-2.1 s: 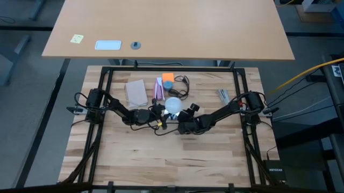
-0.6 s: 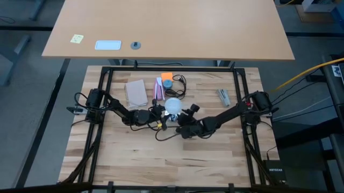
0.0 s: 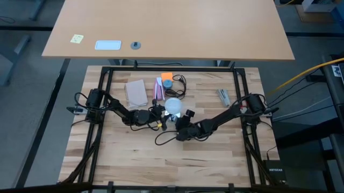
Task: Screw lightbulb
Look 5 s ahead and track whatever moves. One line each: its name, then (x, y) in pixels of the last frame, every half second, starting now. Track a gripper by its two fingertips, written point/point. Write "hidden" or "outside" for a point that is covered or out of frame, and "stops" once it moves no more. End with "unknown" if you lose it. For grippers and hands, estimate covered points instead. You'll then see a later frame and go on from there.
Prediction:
white lightbulb: (174, 106) (173, 106) (174, 106) (173, 107) (173, 110) (174, 114) (174, 115) (178, 115) (182, 117) stops
chrome lamp base with socket: (172, 115) (172, 113) (172, 113) (173, 115) (174, 118) stops
robot's left gripper: (172, 108)/(174, 113) (172, 108)/(174, 113) (172, 108)/(174, 113) (172, 109)/(174, 113) (173, 113)/(175, 118) (173, 117)/(174, 122) (173, 117)/(174, 122) (173, 117)/(174, 122) (173, 117)/(174, 122) (173, 117)/(174, 122) (172, 115)/(174, 120)
robot's right gripper: (175, 123)/(177, 118) (178, 117)/(181, 113) (179, 118)/(181, 113) (173, 123)/(175, 118) (172, 129)/(174, 124) (173, 131)/(175, 125) (174, 130)/(176, 125) (180, 126)/(182, 121) stops

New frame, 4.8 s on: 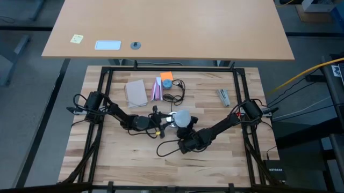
robot's left gripper: (172, 116)/(174, 121) (172, 114)/(174, 119) (172, 115)/(174, 120) (171, 111)/(173, 116) (171, 112)/(173, 117) (173, 113)/(175, 118) (176, 111)/(179, 119) (178, 111)/(180, 119) (179, 113)/(181, 120) stops

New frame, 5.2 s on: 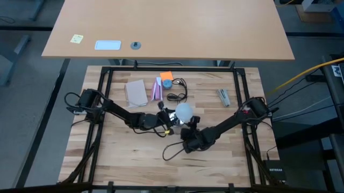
white lightbulb: (183, 113) (178, 112) (173, 112) (170, 111) (173, 109) (176, 108) (178, 109) stops
robot's left gripper: (179, 111)/(181, 116) (178, 114)/(180, 118) (176, 114)/(179, 119) (164, 112)/(166, 116) (175, 112)/(177, 116) (176, 111)/(177, 115) (178, 112)/(179, 117) stops
robot's right gripper: (184, 129)/(185, 124) (191, 126)/(193, 121) (193, 120)/(195, 114) (194, 119)/(196, 114) (192, 118)/(195, 112) (189, 120)/(191, 115) (183, 127)/(185, 122) (181, 130)/(183, 125) (180, 130)/(182, 125) (179, 129)/(181, 124) (178, 127)/(180, 123)

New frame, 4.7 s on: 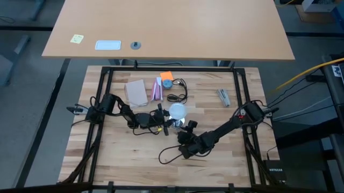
robot's right gripper: (178, 132)/(180, 127) (180, 124)/(182, 119) (185, 120)/(187, 116) (181, 124)/(184, 119) (177, 129)/(179, 124) (185, 125)/(188, 120) (189, 124)/(192, 119) (178, 128)/(181, 124) (181, 125)/(183, 121) (189, 117)/(190, 117) (185, 127)/(185, 126)

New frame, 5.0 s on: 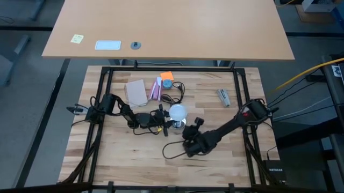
black bundled power cord: (174, 95) (174, 95) (173, 96) (172, 97) (172, 98) (171, 99) (171, 99) (171, 99) (171, 99) (171, 99) (163, 110)
robot's right gripper: (185, 127)/(185, 126) (178, 129)/(178, 128) (184, 124)/(184, 124) (187, 118)/(187, 118) (181, 127)/(181, 127) (177, 129)/(177, 129) (184, 125)/(184, 125) (183, 124)/(183, 124) (176, 132)/(176, 131) (183, 128)/(183, 128) (183, 120)/(183, 120)

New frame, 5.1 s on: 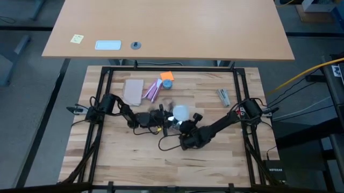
black bundled power cord: (161, 113) (161, 150) (162, 150) (163, 149) (164, 149) (167, 145) (170, 140) (172, 138) (184, 141) (190, 137) (200, 124)
robot's right gripper: (184, 119)/(184, 119) (186, 121)/(186, 121) (176, 133)/(176, 133) (171, 130)/(171, 130) (174, 133)/(174, 133) (181, 131)/(181, 131) (187, 121)/(187, 121) (187, 115)/(187, 115) (185, 126)/(185, 125) (182, 142)/(182, 142) (193, 127)/(193, 127)

